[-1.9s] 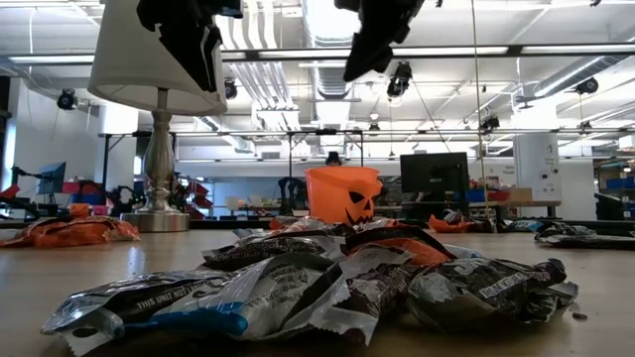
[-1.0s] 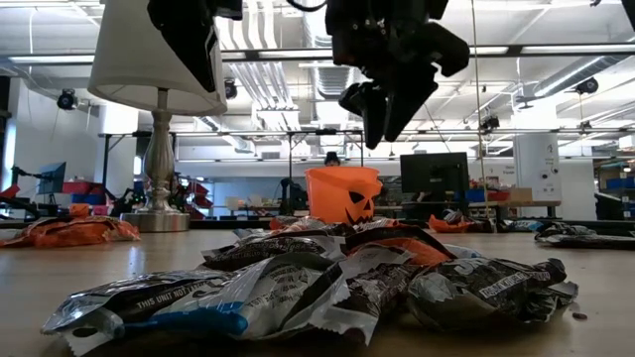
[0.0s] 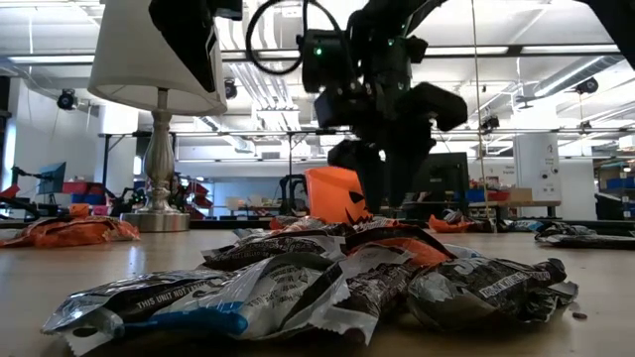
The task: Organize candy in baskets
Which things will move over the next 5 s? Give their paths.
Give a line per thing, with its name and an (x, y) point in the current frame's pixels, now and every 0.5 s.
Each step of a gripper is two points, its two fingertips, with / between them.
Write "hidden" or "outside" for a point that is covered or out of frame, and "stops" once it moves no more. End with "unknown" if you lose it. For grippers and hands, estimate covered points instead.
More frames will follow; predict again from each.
orange wrapped candy: (380, 229) (380, 229) (379, 229) (377, 229) (393, 210) (382, 153) (371, 130) (352, 122) (342, 138) hidden hidden
robot's left gripper: (211, 92)/(210, 90) (212, 92)/(210, 90) (212, 92)/(210, 90) (212, 92)/(210, 90) (212, 92)/(210, 90) (211, 92)/(209, 90) (209, 92)/(211, 90) (208, 93)/(211, 90) (212, 102)/(216, 103) (218, 115)/(219, 119) (217, 110)/(217, 115)
robot's right gripper: (395, 205)/(377, 211) (395, 217)/(378, 221) (405, 228)/(391, 231) (395, 229)/(392, 230) (409, 215)/(409, 215) (395, 148)/(395, 148) (383, 129)/(383, 129) (358, 123)/(358, 123) (349, 144)/(349, 144) (349, 145)/(351, 146) (356, 132)/(361, 135)

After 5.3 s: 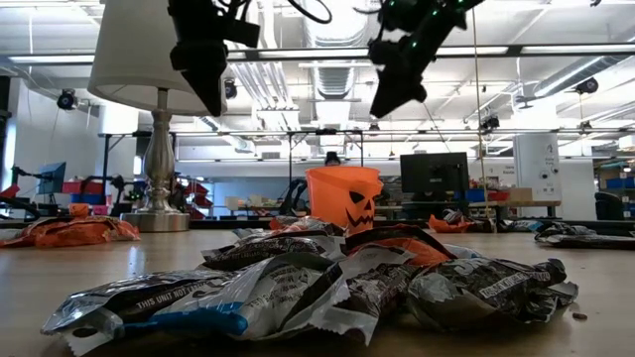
robot's left gripper: (218, 111)/(217, 116) (208, 115)/(211, 112) (233, 99)/(225, 89) (259, 105)/(242, 93) (265, 115)/(247, 102) (250, 116)/(226, 104) (281, 100)/(261, 84) (295, 149)/(271, 135) (305, 163)/(273, 145) (283, 196)/(246, 180) (269, 257)/(227, 250)
robot's right gripper: (373, 113)/(377, 116) (387, 93)/(391, 97) (402, 85)/(408, 91) (406, 66)/(412, 73) (416, 72)/(421, 78) (414, 74)/(420, 80) (411, 83)/(418, 89) (418, 85)/(424, 91) stops

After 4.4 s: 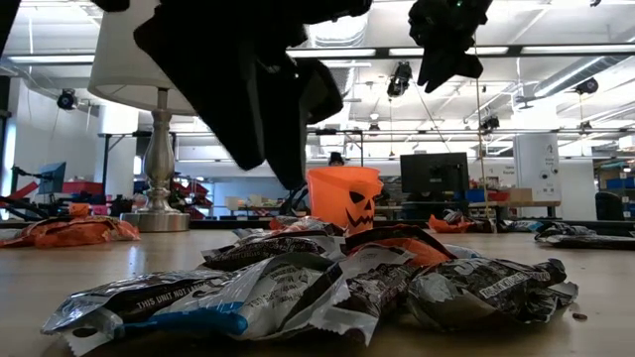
dark brown wrapped chocolate bar: (274, 252) (271, 252) (268, 251) (265, 251) (245, 145) (211, 48) (141, 3) hidden hidden hidden hidden
robot's left gripper: (290, 182)/(254, 164) (276, 236)/(237, 227) (265, 267)/(231, 263) (248, 268)/(244, 267) (236, 177)/(235, 177) (202, 55)/(202, 54) (70, 5)/(69, 4) outside outside outside outside

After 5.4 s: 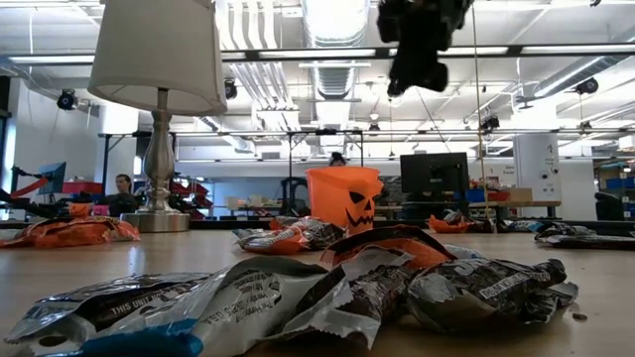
orange and silver wrapped candy: (308, 229) (308, 229) (308, 229) (308, 229) (308, 229) (308, 225) (308, 225) (309, 223) (310, 210) (310, 217) (310, 224)
robot's left gripper: outside outside (45, 55)/(38, 45) (70, 53)/(67, 42) stops
robot's right gripper: (391, 79)/(394, 90) (351, 111)/(355, 122) (326, 159)/(332, 164) (323, 185)/(330, 190) (322, 208)/(328, 212) (327, 239)/(333, 242) (330, 240)/(330, 240) (327, 214)/(327, 214) (324, 198)/(324, 198) (325, 206)/(325, 206) (332, 236)/(332, 236)

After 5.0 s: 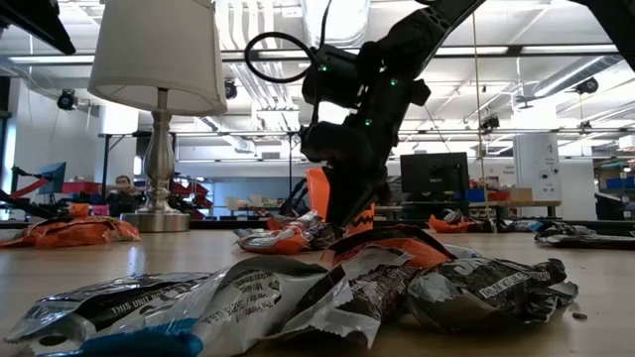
orange and silver wrapped candy: (310, 224) (310, 223) (310, 223) (309, 224) (310, 226) (314, 229) (314, 229) (314, 229) (314, 229) (317, 220) (323, 161)
robot's right gripper: (332, 236)/(332, 236) (333, 244)/(336, 246) (337, 254)/(337, 254) (332, 240)/(332, 240) (323, 230)/(329, 236) (328, 201)/(334, 209) (320, 204)/(326, 211) (314, 205)/(320, 214) (316, 230)/(323, 236) (322, 232)/(322, 232) (320, 151)/(320, 151)

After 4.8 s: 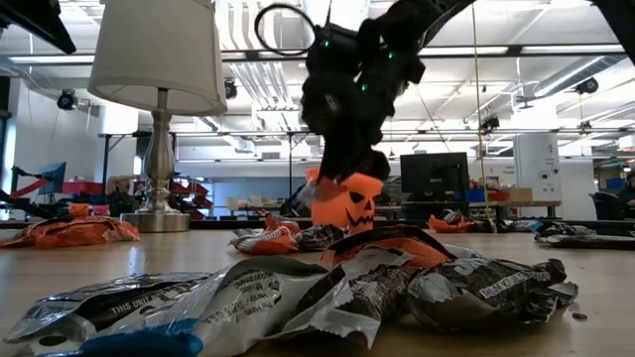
orange and silver wrapped candy: (320, 191) (327, 116) (352, 140) hidden hidden hidden hidden hidden hidden hidden hidden
robot's right gripper: (323, 186)/(323, 186) (329, 116)/(329, 116) (352, 139)/(352, 139) (350, 146)/(353, 148) (365, 125)/(371, 129) (427, 144)/(434, 145) (476, 153)/(481, 153) (509, 184)/(515, 183) (518, 194)/(525, 193) (506, 190)/(516, 191) (506, 197)/(519, 195)

